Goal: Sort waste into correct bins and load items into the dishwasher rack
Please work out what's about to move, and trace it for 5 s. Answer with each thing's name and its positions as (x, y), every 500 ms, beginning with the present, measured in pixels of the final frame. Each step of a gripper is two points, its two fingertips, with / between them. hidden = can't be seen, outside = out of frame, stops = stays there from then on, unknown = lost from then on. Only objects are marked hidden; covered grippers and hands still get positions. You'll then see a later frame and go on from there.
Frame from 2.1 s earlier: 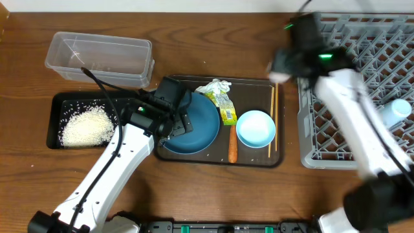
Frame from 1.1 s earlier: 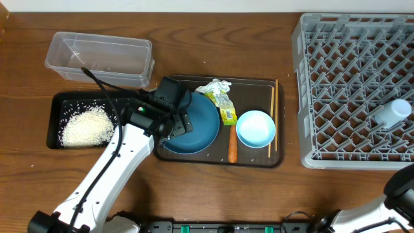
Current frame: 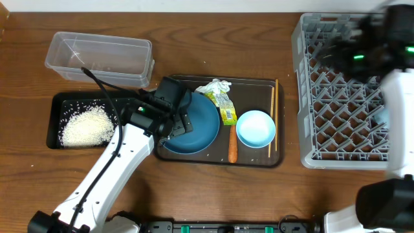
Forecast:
light blue bowl: (256, 129) (256, 129) (256, 129) (256, 129) (256, 130) (254, 120) (300, 50) (354, 35) (378, 32) (375, 38) (367, 43)
right gripper: (318, 58)/(343, 72) (249, 111)/(278, 111) (234, 133)/(259, 131) (237, 142)/(257, 141) (238, 140)/(247, 140) (235, 123)/(245, 123) (296, 45)/(299, 53) (349, 33)/(352, 41) (372, 31)/(376, 39) (369, 39)/(373, 46) (359, 46)/(366, 50)

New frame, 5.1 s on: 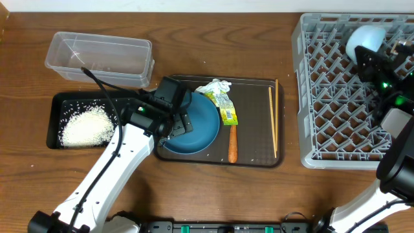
light blue bowl: (365, 44) (361, 37) (360, 37) (360, 37) (362, 38) (362, 38) (362, 38) hidden (369, 37) (377, 35) (384, 33)
right gripper: (357, 47)/(364, 50) (374, 55)/(385, 56) (370, 48)/(382, 50) (363, 51)/(375, 53) (361, 60)/(373, 59) (341, 53)/(360, 52) (329, 57)/(351, 55) (335, 50)/(354, 49) (339, 51)/(351, 50) (358, 41)/(365, 44) (375, 33)/(379, 40)

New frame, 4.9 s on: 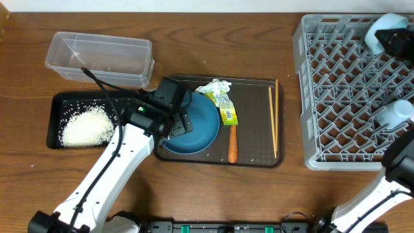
light blue bowl: (386, 33) (377, 34) (375, 42) (378, 45) (380, 49) (382, 65) stops
right gripper: (376, 32)/(380, 39) (372, 36)/(375, 44) (370, 43)/(373, 50) (373, 47)/(376, 54) (375, 52)/(378, 60) (408, 50)/(411, 65) (357, 31)/(369, 45) (278, 70)/(304, 77) (262, 87)/(287, 90) (262, 94)/(284, 97) (264, 96)/(281, 98)

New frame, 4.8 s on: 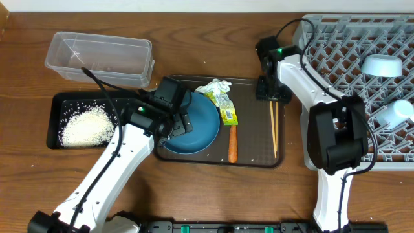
wooden chopstick: (276, 115) (274, 115) (271, 115) (267, 113) (263, 111) (303, 71) (332, 62) (324, 69) (317, 75) hidden hidden
right gripper: (263, 95)/(282, 98) (265, 98)/(279, 100) (268, 101)/(275, 102) (266, 100)/(270, 101) (263, 100)/(267, 100) (302, 57)/(307, 58) (331, 49)/(336, 50) (323, 51)/(338, 53) (310, 54)/(335, 58) (279, 65)/(307, 69) (248, 101)/(276, 102)

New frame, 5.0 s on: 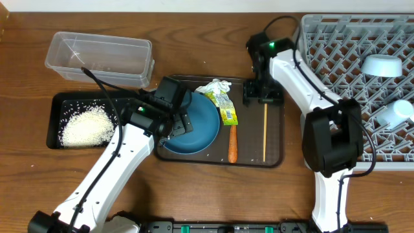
wooden chopstick: (265, 126) (265, 126) (262, 124) (308, 62) (323, 61) (319, 74) hidden hidden hidden hidden hidden
right gripper: (248, 101)/(276, 102) (255, 111)/(273, 113) (260, 107)/(265, 107) (307, 50)/(311, 50) (320, 48)/(328, 48) (308, 54)/(332, 55) (291, 66)/(318, 69) (252, 82)/(282, 80) (234, 87)/(264, 82) (256, 73)/(286, 72) (265, 72)/(294, 72)

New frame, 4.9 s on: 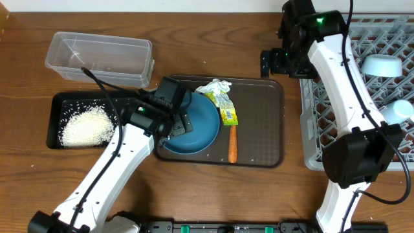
left gripper: (160, 142)/(169, 135) (160, 142)/(169, 135) (159, 141)/(169, 133) (124, 141)/(135, 133) (94, 145)/(105, 137) stops
right gripper: (265, 72)/(294, 72) (265, 72)/(294, 72) (265, 72)/(294, 72) (265, 72)/(294, 72) (265, 72)/(294, 72) (265, 72)/(294, 72) (265, 72)/(294, 72) (249, 73)/(278, 78) (195, 109)/(224, 101) (175, 138)/(197, 124) (159, 161)/(176, 142)

